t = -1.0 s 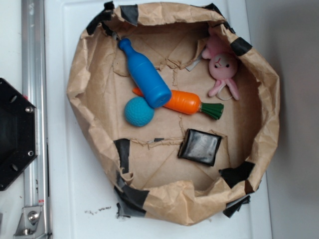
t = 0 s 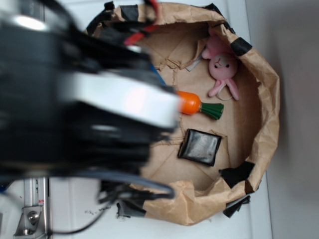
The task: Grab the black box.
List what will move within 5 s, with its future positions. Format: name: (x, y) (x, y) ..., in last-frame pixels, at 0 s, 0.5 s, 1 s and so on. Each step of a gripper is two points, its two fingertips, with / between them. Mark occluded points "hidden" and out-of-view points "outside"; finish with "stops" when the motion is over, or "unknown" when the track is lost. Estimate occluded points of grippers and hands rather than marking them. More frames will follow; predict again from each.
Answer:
black box: (200, 147) (200, 147) (200, 147) hidden hidden (205, 128) (205, 128) hidden (205, 128) (215, 126) (224, 124)
teal dimpled ball: hidden hidden (139, 112) (141, 113) hidden (124, 118) (124, 118) hidden (124, 118) (121, 120) (118, 122)
blue toy bottle: (146, 75) hidden hidden (145, 75) (143, 75) (134, 77) (133, 78) hidden hidden hidden (130, 78)
orange toy carrot: (180, 102) hidden hidden (179, 102) (172, 99) (161, 97) (159, 97) hidden hidden hidden (157, 97)
black robot gripper: (127, 75)/(120, 157) (176, 81)/(167, 151) (199, 80)/(192, 144) (214, 124)/(202, 173) (224, 112)/(217, 167) (189, 60)/(179, 125) (194, 45)/(182, 127) (204, 75)/(194, 146) (202, 87)/(194, 144) (211, 95)/(204, 139) (219, 102)/(213, 134)

